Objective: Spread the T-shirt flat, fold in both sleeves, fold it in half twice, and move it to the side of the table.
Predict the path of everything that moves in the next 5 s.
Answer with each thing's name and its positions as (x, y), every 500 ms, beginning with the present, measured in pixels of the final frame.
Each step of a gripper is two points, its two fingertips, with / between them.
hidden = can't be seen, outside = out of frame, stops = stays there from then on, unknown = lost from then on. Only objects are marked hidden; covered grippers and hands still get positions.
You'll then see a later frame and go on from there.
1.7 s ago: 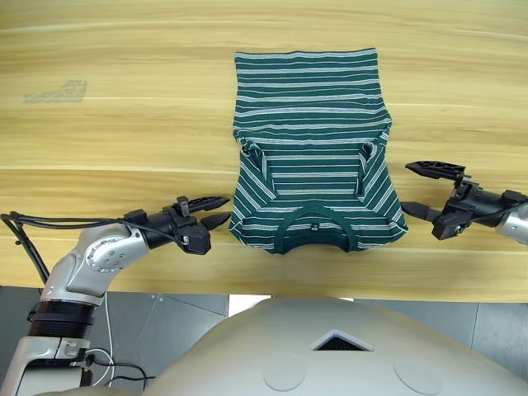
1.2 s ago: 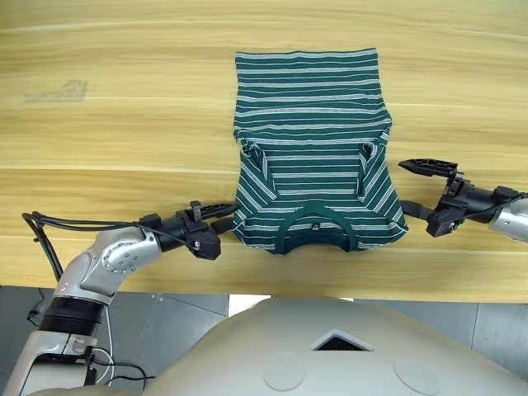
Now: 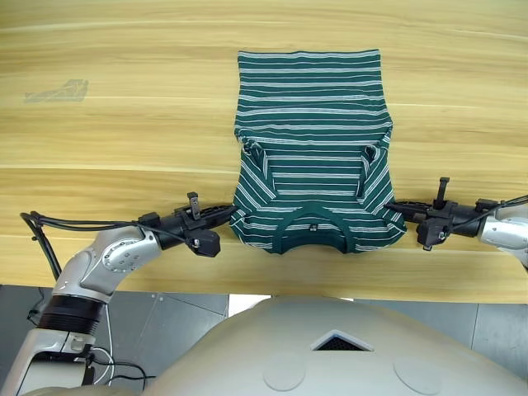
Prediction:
green striped T-shirt: (314, 150) (310, 161) (305, 173) (302, 173) (309, 131) (309, 126) (309, 122) (308, 120) stops
left gripper: (238, 208)/(238, 212) (226, 210)/(226, 214) (213, 211)/(214, 216) (207, 194)/(207, 198) (226, 99)/(226, 103) (194, 79)/(208, 88) (161, 59)/(190, 73) (146, 38)/(196, 69) (168, 60)/(223, 112) (235, 87)/(268, 134) (250, 90)/(279, 134)
right gripper: (384, 205)/(385, 209) (386, 200)/(386, 204) (387, 195)/(387, 200) (388, 175)/(388, 180) (389, 94)/(389, 99) (391, 86)/(386, 95) (394, 79)/(384, 91) (405, 75)/(385, 106) (403, 105)/(386, 155) (376, 73)/(355, 137) (363, 66)/(342, 127)

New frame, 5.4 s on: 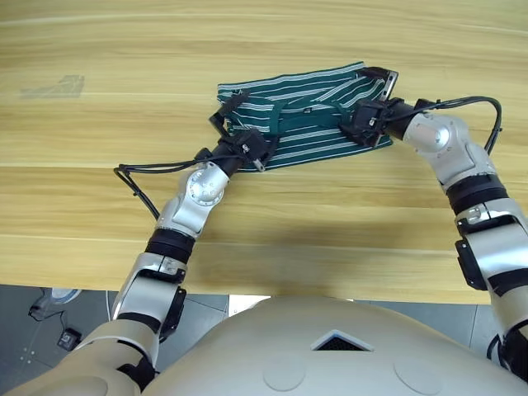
green striped T-shirt: (304, 119) (302, 116) (304, 117) (303, 115) (303, 112) (305, 110) (305, 108) (297, 127) (284, 159) (270, 172) (266, 180)
left gripper: (250, 92)/(280, 134) (257, 97)/(285, 139) (258, 97)/(288, 140) (262, 98)/(290, 141) (264, 98)/(292, 142) (266, 97)/(295, 141) (220, 45)/(269, 97) (168, 16)/(237, 70) (132, 24)/(215, 73) (180, 51)/(249, 98) (175, 40)/(246, 84)
right gripper: (355, 71)/(337, 125) (346, 40)/(328, 98) (330, 18)/(310, 82) (322, 66)/(310, 121) (320, 35)/(309, 90) (345, 0)/(327, 42) (365, 25)/(347, 72) (346, 82)/(340, 134) (311, 148)/(320, 193) (284, 160)/(282, 210) (285, 79)/(268, 140)

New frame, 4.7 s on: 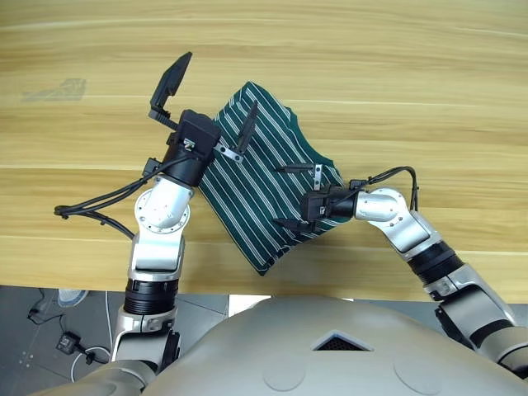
green striped T-shirt: (266, 180) (266, 180) (279, 168) (292, 157) (299, 150) stops
left gripper: (191, 52)/(257, 100) (164, 31)/(239, 74) (164, 30)/(239, 74) (165, 28)/(239, 74) (173, 43)/(236, 97) (205, 108)/(232, 161) (241, 176)/(238, 208) (255, 187)/(249, 219) (252, 198)/(249, 218) (249, 208)/(249, 217) (247, 212)/(247, 216)
right gripper: (275, 169)/(271, 219) (292, 19)/(266, 87) (322, 12)/(284, 68) (352, 4)/(302, 49) (394, 22)/(339, 71) (404, 99)/(375, 151) (359, 168)/(362, 197) (339, 172)/(346, 203) (338, 177)/(344, 207) (336, 187)/(342, 209) (335, 200)/(340, 209)

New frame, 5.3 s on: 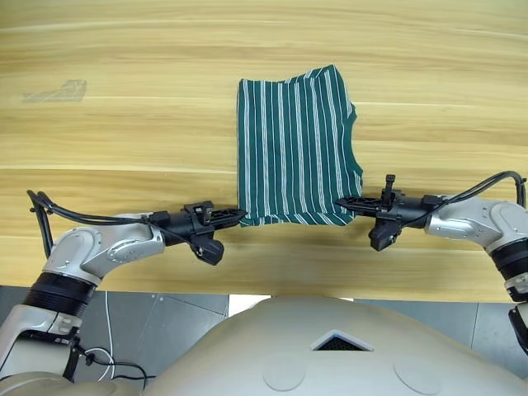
green striped T-shirt: (299, 149) (299, 155) (298, 174) (295, 184) (294, 164) (294, 158) (294, 158) (294, 156) (342, 155) (461, 158) (485, 164)
left gripper: (247, 212)/(247, 216) (245, 208)/(244, 213) (236, 238)/(236, 242) (235, 219)/(235, 223) (225, 151)/(227, 157) (211, 123)/(224, 139) (146, 74)/(181, 92) (93, 43)/(140, 48) (116, 50)/(162, 57) (116, 49)/(163, 57) (157, 73)/(198, 81)
right gripper: (334, 201)/(338, 207) (348, 202)/(352, 211) (363, 204)/(365, 213) (356, 194)/(358, 202) (340, 126)/(338, 135) (348, 95)/(335, 112) (327, 83)/(310, 114) (266, 100)/(260, 135) (328, 102)/(315, 129) (504, 106)/(469, 118) (526, 111)/(513, 124)

